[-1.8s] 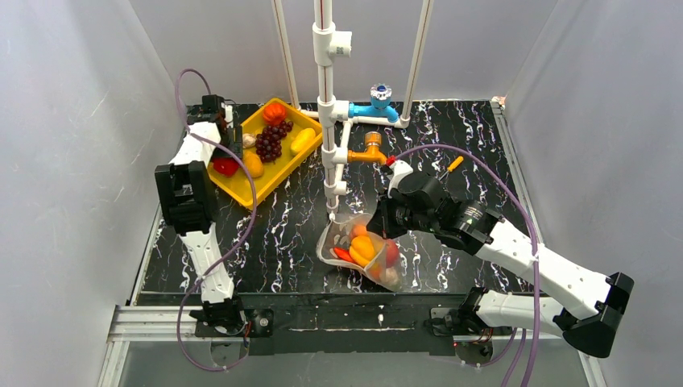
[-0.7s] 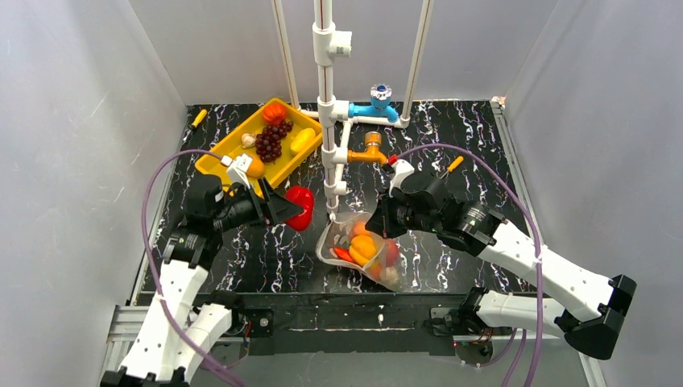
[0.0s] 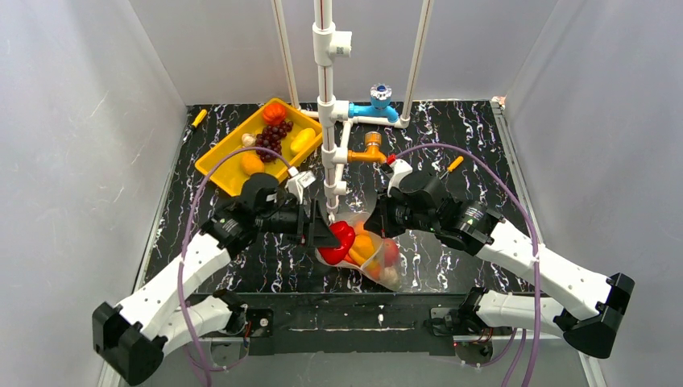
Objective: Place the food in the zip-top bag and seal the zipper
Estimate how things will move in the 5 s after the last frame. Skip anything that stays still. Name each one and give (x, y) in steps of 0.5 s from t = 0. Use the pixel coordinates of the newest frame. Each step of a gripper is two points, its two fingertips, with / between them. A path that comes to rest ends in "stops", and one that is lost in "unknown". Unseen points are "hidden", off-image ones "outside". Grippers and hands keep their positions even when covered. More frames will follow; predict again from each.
red bell pepper: (336, 243) (346, 241) (350, 236) (345, 235) (343, 235) (342, 237) (343, 238) stops
orange oval fruit: (252, 164) (252, 164) (252, 164) (252, 164) hidden hidden (252, 164) (253, 164) (254, 165) (252, 162) (269, 165)
robot's left gripper: (327, 241)/(339, 243) (335, 241)/(350, 241) (335, 232)/(358, 233) (311, 224)/(337, 230) (254, 211)/(290, 212) (227, 192)/(261, 183) (237, 177)/(257, 153) (242, 178)/(255, 152) (247, 173)/(256, 151) (247, 170)/(254, 157) (249, 149)/(258, 140)

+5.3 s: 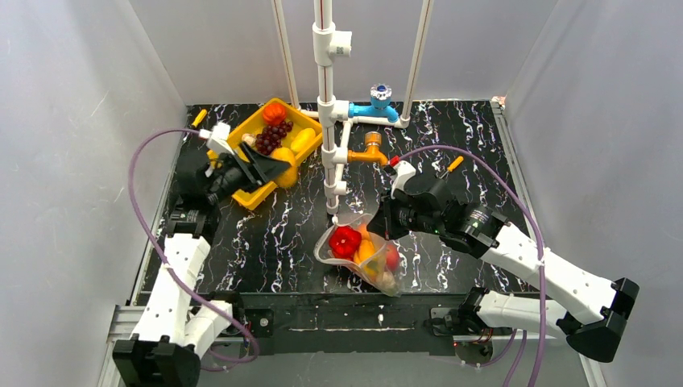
red bell pepper: (345, 242) (345, 242) (345, 243) (344, 241) (343, 240) (343, 241) (342, 243) (341, 242) (323, 241) (330, 238) (321, 241)
orange oval fruit: (283, 168) (318, 205) (345, 237) (350, 244) (352, 251) (350, 254) (350, 256) (352, 262) (339, 266) (350, 264) (347, 269)
clear zip-top bag with food: (360, 252) (360, 252) (360, 252) (360, 252) (360, 251) (358, 251) (357, 251) (353, 250) (336, 248) (346, 247) (339, 250)
robot's left gripper: (279, 170)/(288, 164) (326, 219)/(335, 222) (341, 235)/(353, 239) (347, 245)/(361, 251) (337, 236)/(361, 248) (309, 227)/(327, 234) (318, 231)/(336, 240) (324, 232)/(325, 232) (303, 223)/(304, 222) (321, 214)/(322, 213) (309, 234)/(310, 233)
robot's right gripper: (368, 226)/(368, 226) (368, 226)/(368, 226) (366, 226)/(366, 226) (366, 226)/(366, 226) (365, 225)/(365, 225) (364, 226)/(364, 226) (364, 227)/(364, 227) (358, 231)/(358, 231) (343, 227)/(343, 227) (353, 224)/(353, 224) (351, 226)/(351, 226)

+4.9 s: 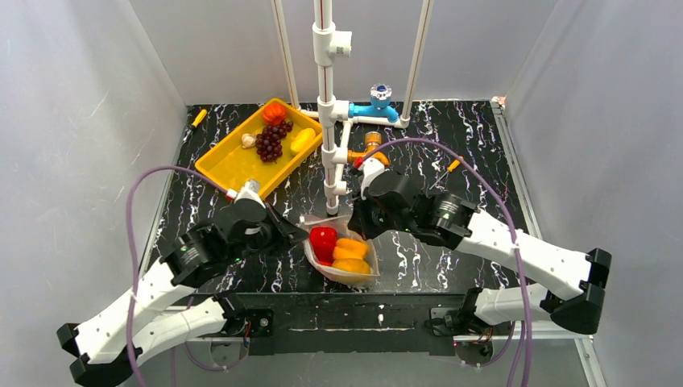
red bell pepper: (322, 242) (314, 236) (322, 237) (350, 238) (362, 241) (362, 241) (361, 242) (361, 243) (359, 243) stops
orange oval fruit: (350, 269) (333, 265) (335, 261) (356, 259) (371, 261) (371, 261) (371, 262) (370, 263) (368, 263) stops
yellow oblong fruit: (302, 140) (302, 140) (302, 140) (302, 140) (302, 140) (302, 140) (302, 140) (302, 140) (302, 141) (294, 144) (281, 142)
clear zip-top bag with food: (340, 251) (335, 245) (338, 245) (360, 246) (377, 245) (377, 246) (376, 247) (376, 247) (373, 247) stops
robot's left gripper: (305, 232)/(307, 231) (302, 218)/(303, 216) (281, 227)/(308, 215) (254, 188)/(290, 185) (263, 169)/(290, 161) (279, 139)/(301, 137) (287, 139)/(307, 133) (296, 138)/(311, 132) (298, 142)/(312, 136) (290, 143)/(303, 139) (273, 135)/(287, 129)
robot's right gripper: (350, 224)/(350, 224) (355, 216)/(355, 216) (360, 218)/(360, 218) (378, 215)/(378, 215) (381, 216)/(381, 216) (380, 217)/(380, 217) (380, 217)/(380, 217) (380, 217)/(380, 217) (380, 217)/(380, 217) (379, 218)/(379, 218) (374, 218)/(374, 218)

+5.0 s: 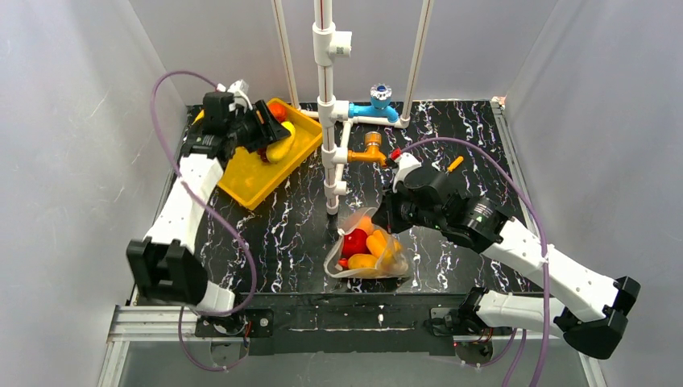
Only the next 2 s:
red bell pepper: (354, 243) (345, 238) (309, 246) (301, 246) (296, 243)
orange oval fruit: (363, 263) (352, 260) (315, 269) (304, 271) (292, 268)
yellow oblong fruit: (281, 142) (287, 208) (286, 254) (285, 261) (280, 245)
clear zip-top bag with food: (368, 247) (357, 244) (323, 251) (314, 253) (301, 252)
robot's left gripper: (275, 140)/(288, 133) (284, 203)/(292, 198) (281, 252)/(290, 250) (282, 255)/(292, 248) (273, 242)/(287, 232)
robot's right gripper: (373, 218)/(373, 218) (355, 218)/(355, 218) (319, 226)/(319, 226) (310, 224)/(310, 224) (299, 225)/(299, 225)

